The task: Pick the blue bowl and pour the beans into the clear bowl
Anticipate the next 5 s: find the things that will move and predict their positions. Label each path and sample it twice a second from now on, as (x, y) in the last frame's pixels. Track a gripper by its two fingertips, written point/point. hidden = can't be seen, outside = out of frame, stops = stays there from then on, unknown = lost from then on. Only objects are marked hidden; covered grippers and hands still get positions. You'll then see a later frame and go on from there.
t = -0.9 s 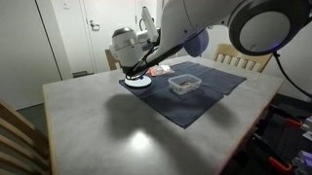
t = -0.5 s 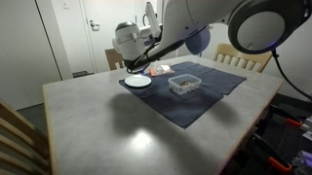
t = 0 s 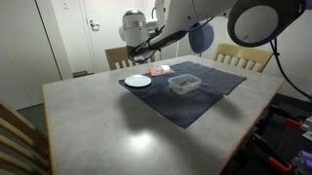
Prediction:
blue bowl: (201, 37) (203, 38) (201, 42) (199, 45) (194, 44) (193, 44) (192, 46) (189, 47) (188, 49) (189, 51) (189, 53)
gripper: (196, 23)/(196, 24) (201, 25)/(201, 26) (205, 29)/(205, 30) (206, 33)/(205, 34) (203, 32)/(202, 33) (204, 35)/(203, 36) (204, 37)/(203, 37) (199, 40)/(198, 41) (199, 40)/(198, 41) (198, 46)/(197, 47) (201, 49)/(201, 49)

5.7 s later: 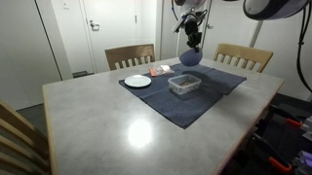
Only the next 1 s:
blue bowl: (191, 57) (191, 62) (192, 66)
gripper: (197, 53)/(197, 53) (194, 58)/(194, 58) (195, 56)/(192, 57)

